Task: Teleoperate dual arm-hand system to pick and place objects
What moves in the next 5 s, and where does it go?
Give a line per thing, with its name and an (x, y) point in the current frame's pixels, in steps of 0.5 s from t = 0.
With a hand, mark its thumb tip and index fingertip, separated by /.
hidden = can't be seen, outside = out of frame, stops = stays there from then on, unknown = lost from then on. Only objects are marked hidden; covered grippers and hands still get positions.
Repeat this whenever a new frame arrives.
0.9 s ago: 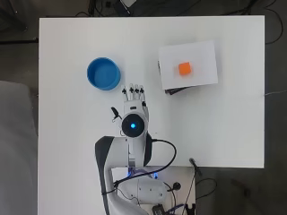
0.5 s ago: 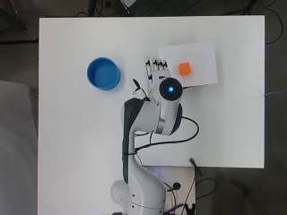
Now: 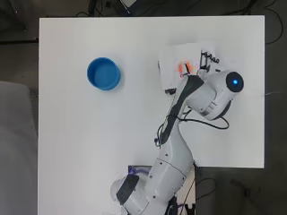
orange cube: (185, 69) hidden (185, 68) (185, 68) hidden hidden hidden (109, 55) hidden hidden hidden
five-fingered robot hand: (185, 64)/(202, 51) (164, 69)/(180, 52) (166, 69)/(183, 54) (174, 71)/(189, 59) (172, 70)/(178, 58) (145, 67)/(150, 54) (117, 64)/(122, 50) (99, 63)/(101, 50) (94, 66)/(93, 54) (92, 69)/(95, 56) (83, 66)/(91, 44)

